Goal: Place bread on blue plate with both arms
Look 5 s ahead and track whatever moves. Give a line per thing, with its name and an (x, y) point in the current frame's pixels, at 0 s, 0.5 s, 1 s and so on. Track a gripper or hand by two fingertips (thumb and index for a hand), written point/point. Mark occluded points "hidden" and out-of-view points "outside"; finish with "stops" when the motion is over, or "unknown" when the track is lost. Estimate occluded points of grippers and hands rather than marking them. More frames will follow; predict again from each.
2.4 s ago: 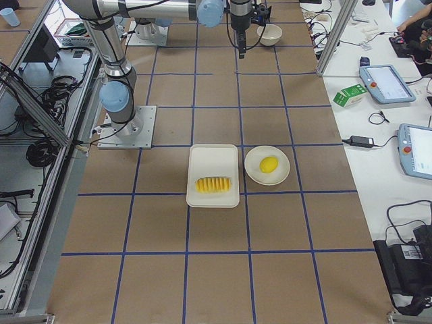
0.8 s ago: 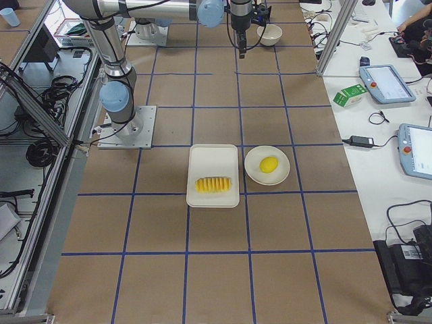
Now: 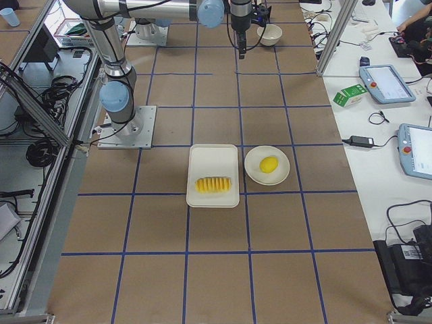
ridged yellow bread: (213, 184) (213, 184) (213, 184) (213, 184) (213, 184) (213, 184) (213, 184) (213, 184) (213, 184) (218, 175) (233, 142)
blue plate: hidden hidden hidden hidden hidden (252, 51) (248, 61) (247, 67) (246, 71) stops
robot's left gripper: outside outside outside (239, 2)/(239, 2) (244, 25)/(244, 25) (247, 41)/(247, 41) (243, 51)/(243, 51) (241, 54)/(242, 55) (238, 47)/(245, 52) (238, 26)/(244, 34) outside/(240, 2)
robot's right gripper: (240, 44)/(242, 58) (240, 45)/(242, 59) (241, 63)/(242, 78) (230, 116)/(231, 134) (220, 161)/(222, 180) (219, 172)/(221, 191) (217, 176)/(219, 195) (215, 177)/(216, 195) (215, 181)/(216, 192) (219, 178)/(219, 181) (234, 145)/(235, 147)

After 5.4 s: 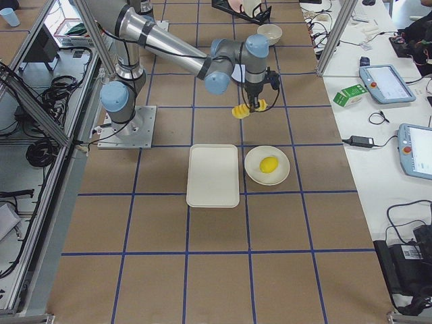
ridged yellow bread: (249, 109) (252, 85) (255, 61) (251, 59) (246, 64) (246, 67) (246, 71) stops
person's hand: outside outside (414, 30)/(409, 30) (409, 31)/(404, 32) (404, 33)/(399, 34) stops
robot's right gripper: (253, 107)/(253, 109) (265, 67)/(266, 69) (259, 57)/(259, 59) (252, 60)/(252, 62) (246, 65)/(247, 68) (247, 61)/(248, 70) (256, 53)/(257, 64) (240, 48)/(242, 59) (221, 53)/(222, 65) (229, 44)/(230, 57) (233, 41)/(235, 54)

